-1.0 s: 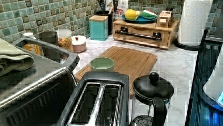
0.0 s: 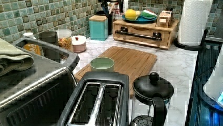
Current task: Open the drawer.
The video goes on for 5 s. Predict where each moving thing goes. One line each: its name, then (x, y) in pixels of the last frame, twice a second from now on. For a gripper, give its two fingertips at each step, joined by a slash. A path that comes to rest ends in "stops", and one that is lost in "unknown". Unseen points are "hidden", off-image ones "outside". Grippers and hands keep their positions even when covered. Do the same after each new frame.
wooden drawer with black handle: (141, 35) (141, 35) (141, 35) (141, 35) (141, 35) (141, 35) (141, 35) (141, 35) (141, 35) (140, 37) (137, 39)
black robot gripper: (108, 16)/(121, 12) (111, 19)/(120, 14) (124, 23)/(131, 17) (132, 30)/(138, 22) (134, 35)/(140, 26) (130, 34)/(137, 27) (128, 37)/(135, 30) (130, 42)/(138, 35) (133, 48)/(140, 40) (127, 49)/(136, 41) (122, 53)/(132, 45)

